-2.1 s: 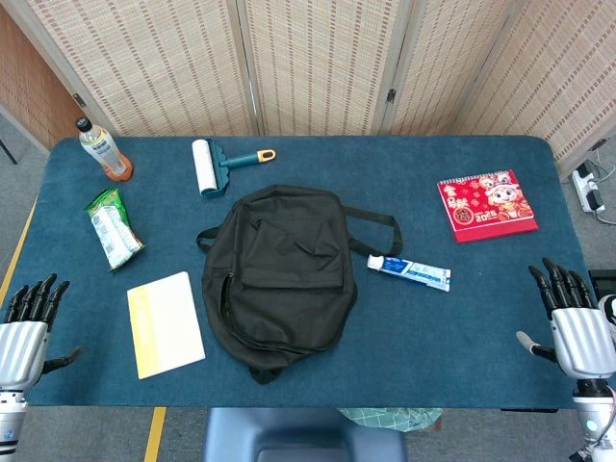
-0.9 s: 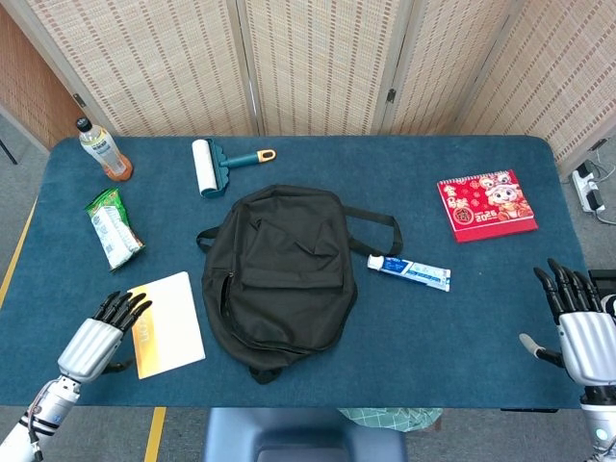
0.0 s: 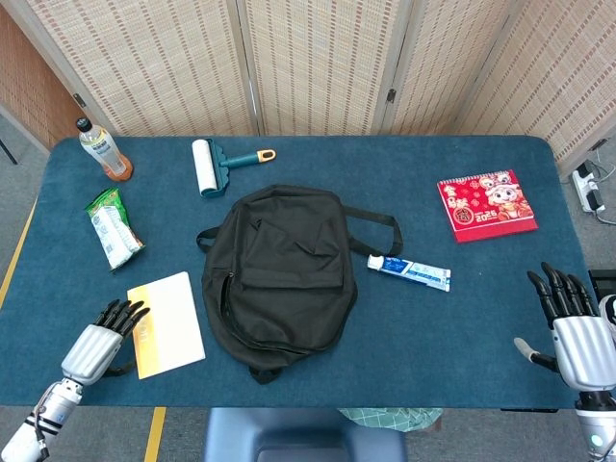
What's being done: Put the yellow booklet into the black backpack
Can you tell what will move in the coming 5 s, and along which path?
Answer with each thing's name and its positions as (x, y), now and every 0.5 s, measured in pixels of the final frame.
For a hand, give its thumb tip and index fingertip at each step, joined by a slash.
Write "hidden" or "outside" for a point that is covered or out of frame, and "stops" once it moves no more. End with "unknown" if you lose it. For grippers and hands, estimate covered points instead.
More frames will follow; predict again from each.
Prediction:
yellow and white booklet: (166, 325) (166, 325) (170, 321) (171, 321) (175, 316) (179, 310) (185, 303) (190, 298) (191, 297) (181, 298) (160, 310)
left robot hand: (136, 364)/(149, 309) (138, 364)/(151, 309) (143, 359)/(156, 306) (144, 353)/(159, 302) (150, 349)/(168, 301) (159, 343)/(175, 297) (176, 337)/(193, 300) (185, 328)/(193, 311) (187, 325)/(190, 318) (176, 323)/(179, 316) (147, 317)/(147, 311)
right robot hand: (515, 339)/(528, 271) (512, 339)/(526, 273) (513, 341)/(527, 274) (515, 342)/(528, 274) (517, 343)/(532, 275) (520, 343)/(536, 276) (522, 343)/(538, 277) (525, 344)/(541, 278) (526, 345)/(542, 278) (518, 345)/(531, 277) (468, 353)/(465, 288)

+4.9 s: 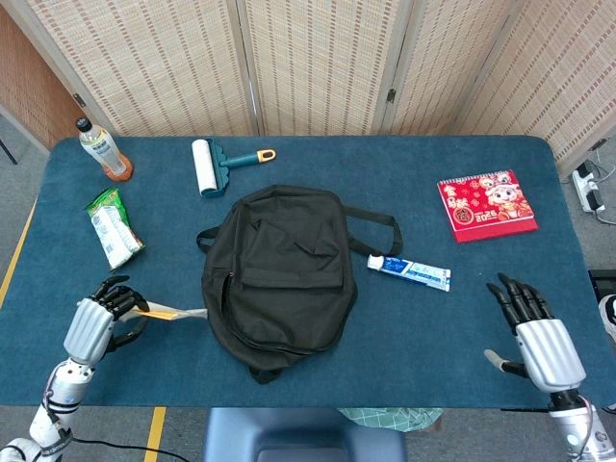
yellow and white booklet: (159, 311) (164, 307) (179, 309) (182, 310) (183, 311) (189, 315) (213, 331) (248, 336) (262, 327) (262, 320) (259, 306)
left robot hand: (147, 317)/(147, 311) (145, 318)/(145, 312) (156, 324)/(157, 319) (159, 325)/(159, 320) (158, 327)/(158, 322) (163, 332)/(164, 326) (186, 350)/(189, 345) (227, 357)/(233, 352) (256, 351)/(264, 346) (271, 349)/(279, 343) (274, 335)/(282, 329)
right robot hand: (485, 351)/(487, 284) (401, 360)/(379, 303) (339, 358)/(311, 313) (325, 338)/(305, 306) (316, 321)/(304, 304) (310, 304)/(301, 292) (290, 275)/(283, 266) (270, 258)/(264, 250) (259, 257)/(252, 249) (258, 259)/(251, 250) (259, 266)/(251, 256)

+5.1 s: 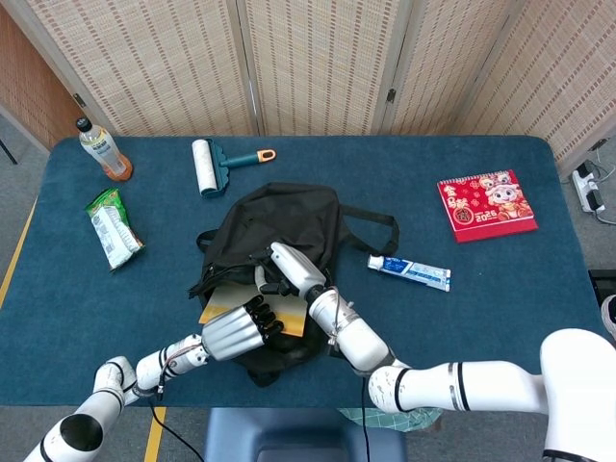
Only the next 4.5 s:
yellow and white booklet: (258, 302) (263, 293) (267, 282) hidden (261, 275) (262, 276) stops
left robot hand: (274, 332)/(282, 325) (287, 324)/(294, 317) (291, 307)/(298, 298) (287, 294)/(290, 281) (285, 295)/(285, 275) (281, 304)/(288, 282) (243, 327)/(252, 300) (194, 329)/(198, 300) (148, 321)/(147, 289) (92, 319)/(85, 280)
right robot hand: (259, 268)/(251, 257) (252, 273)/(244, 263) (248, 279)/(240, 269) (250, 277)/(241, 267) (253, 268)/(245, 257) (260, 255)/(253, 244) (266, 251)/(260, 241) (274, 269)/(269, 250) (322, 322)/(319, 254) (446, 303)/(441, 248)

